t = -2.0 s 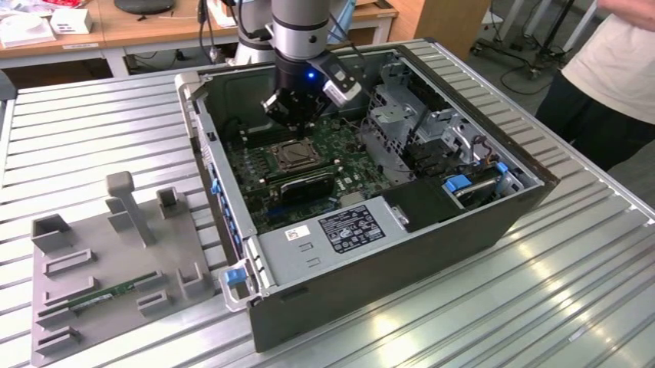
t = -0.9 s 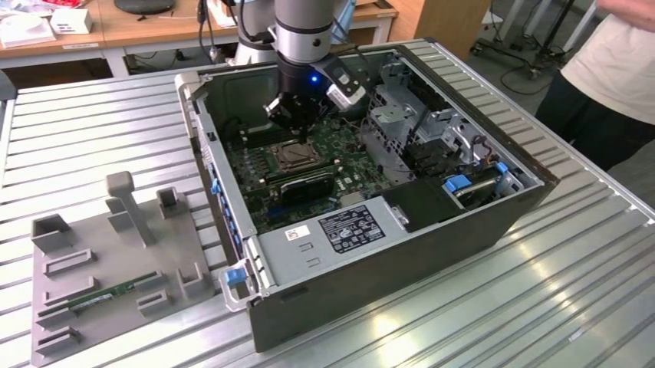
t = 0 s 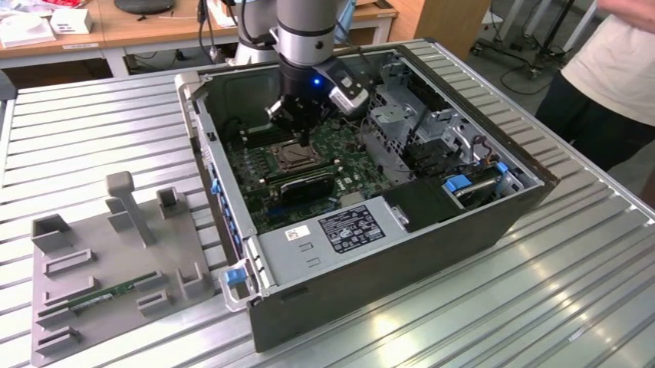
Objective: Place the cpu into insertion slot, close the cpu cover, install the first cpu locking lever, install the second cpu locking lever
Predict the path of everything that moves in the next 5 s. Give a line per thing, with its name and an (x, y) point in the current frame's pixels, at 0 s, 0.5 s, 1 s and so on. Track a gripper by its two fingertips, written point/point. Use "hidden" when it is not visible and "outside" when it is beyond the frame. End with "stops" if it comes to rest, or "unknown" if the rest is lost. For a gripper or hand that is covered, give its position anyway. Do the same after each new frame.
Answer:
gripper: (303, 147)/(303, 147) (304, 148)/(304, 148) (304, 148)/(304, 148) (302, 149)/(302, 149) (300, 150)/(299, 150) (299, 151)/(299, 151) (297, 152)/(297, 152) (297, 152)/(296, 152) (294, 154)/(294, 154) stops

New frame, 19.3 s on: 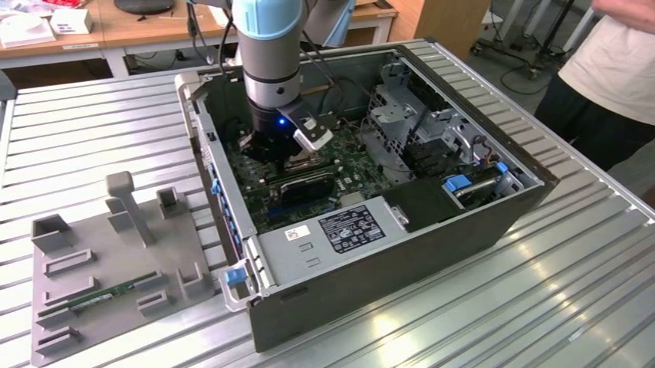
gripper: (281, 174)/(281, 174) (281, 174)/(281, 174) (281, 174)/(281, 174) (281, 174)/(281, 174) (281, 172)/(281, 172) (281, 168)/(281, 168) (281, 164)/(280, 164) (281, 163)/(280, 163) (283, 162)/(283, 162) (290, 160)/(290, 160) (297, 158)/(297, 158)

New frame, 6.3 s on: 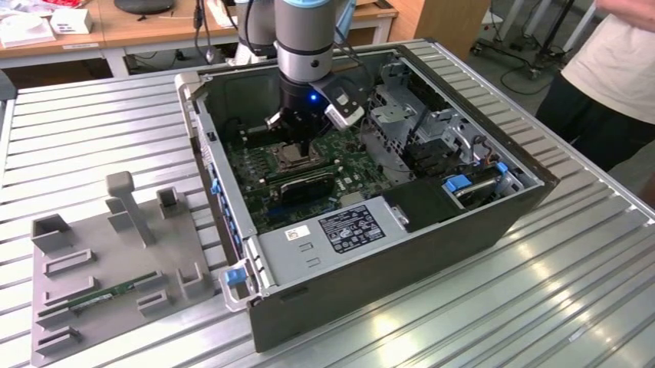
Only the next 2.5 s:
gripper: (304, 156)/(304, 156) (303, 154)/(303, 154) (301, 150)/(301, 150) (300, 147)/(300, 147) (300, 142)/(300, 142) (300, 141)/(300, 141)

